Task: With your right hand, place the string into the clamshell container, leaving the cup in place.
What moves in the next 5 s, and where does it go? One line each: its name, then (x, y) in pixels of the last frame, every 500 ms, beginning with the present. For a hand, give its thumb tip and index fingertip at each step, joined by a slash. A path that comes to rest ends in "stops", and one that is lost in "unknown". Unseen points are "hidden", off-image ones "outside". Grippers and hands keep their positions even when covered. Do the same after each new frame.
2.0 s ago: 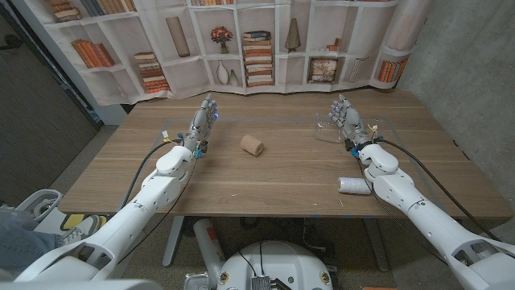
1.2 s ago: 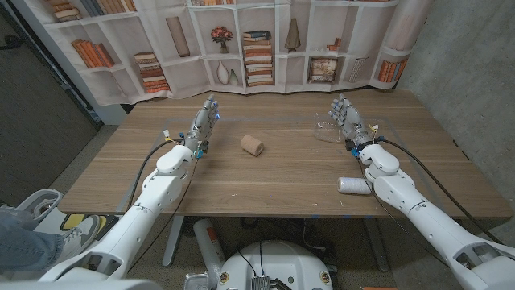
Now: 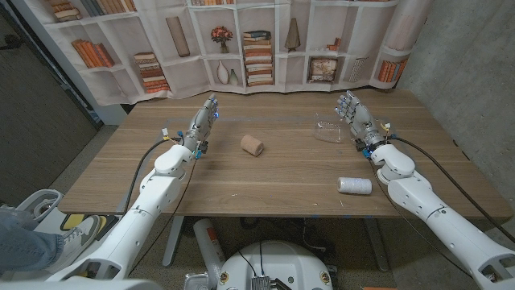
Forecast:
left robot hand: (210, 101)/(213, 94) (210, 102)/(213, 95) (210, 102)/(213, 95) (211, 101)/(215, 94) (212, 101)/(216, 94) (211, 101)/(215, 93) (212, 99)/(216, 92) (215, 100)/(220, 92) (218, 100)/(223, 93) stops
right robot hand: (352, 101)/(348, 92) (353, 101)/(349, 93) (355, 102)/(352, 93) (358, 103)/(355, 93) (362, 105)/(359, 94) (365, 106)/(362, 96) (368, 110)/(365, 99) (371, 114)/(369, 103) (374, 118)/(372, 108) (377, 123)/(375, 112) (380, 127)/(378, 118)

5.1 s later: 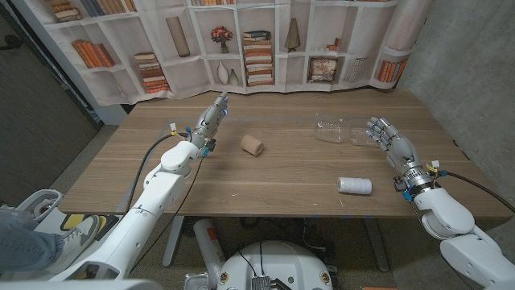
right robot hand: (381, 128)/(378, 118) (381, 133)/(377, 122) (380, 137)/(375, 127) (379, 142)/(374, 131) (377, 146)/(373, 135) (375, 148)/(372, 138) (373, 150)/(369, 140) (369, 152)/(369, 141) (366, 154)/(367, 142) (361, 158)/(366, 143) (356, 161)/(364, 143)

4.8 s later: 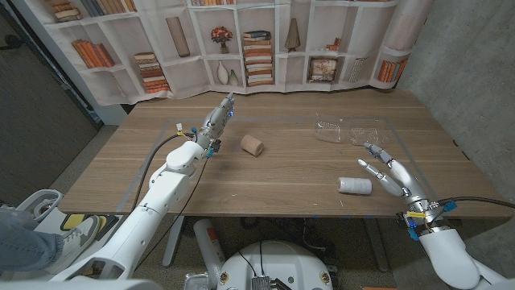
right robot hand: (358, 160)/(365, 143) (353, 164)/(362, 143) (350, 165)/(359, 144) (347, 168)/(357, 145) (345, 173)/(357, 150) (344, 179)/(356, 155) (345, 184)/(357, 160) (346, 187)/(358, 162) (347, 190)/(357, 164) (348, 191)/(356, 167) (348, 192)/(355, 169)

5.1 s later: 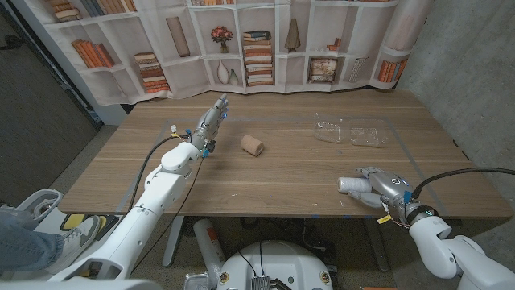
white string spool: (355, 185) (356, 184) (356, 184) (356, 184) (355, 181) (354, 175) (354, 168) (352, 160) (350, 151) (348, 143) (346, 137)
right robot hand: (348, 192)/(355, 170) (349, 192)/(356, 172) (351, 193)/(358, 175) (351, 193)/(358, 175) (351, 189)/(357, 171) (350, 183)/(357, 166) (351, 176)/(357, 159) (350, 168)/(355, 150) (348, 159)/(354, 141) (347, 151)/(351, 134) (344, 145)/(348, 128)

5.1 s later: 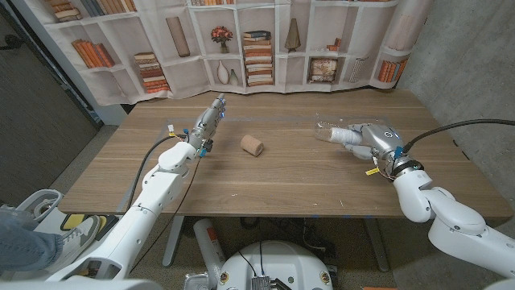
white string spool: (345, 136) (341, 130) (338, 124) (336, 119) (336, 117) (336, 116) (338, 117) (339, 118) (340, 121) (337, 124) (335, 125)
left robot hand: (217, 101)/(222, 94) (216, 100)/(221, 93) (212, 99)/(218, 92) (209, 99)/(215, 91) (206, 100)/(212, 93) (205, 101)/(210, 93) (204, 102)/(209, 94) stops
right robot hand: (344, 144)/(348, 127) (340, 139)/(343, 122) (336, 133)/(340, 115) (334, 127)/(338, 110) (333, 125)/(338, 109) (335, 124)/(339, 108) (336, 125)/(340, 109) (337, 126)/(342, 110) (338, 129)/(342, 112) (336, 131)/(340, 115) (334, 132)/(338, 116)

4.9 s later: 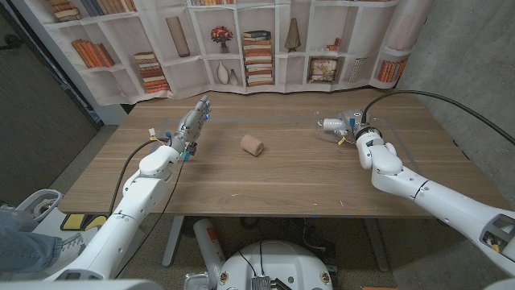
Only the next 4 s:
right robot hand: (335, 132)/(339, 116) (333, 133)/(337, 116) (332, 132)/(335, 114) (332, 131)/(333, 112) (332, 130)/(332, 110) (332, 128)/(333, 110) (331, 123)/(333, 105) (330, 117)/(333, 100) (329, 113)/(333, 96)

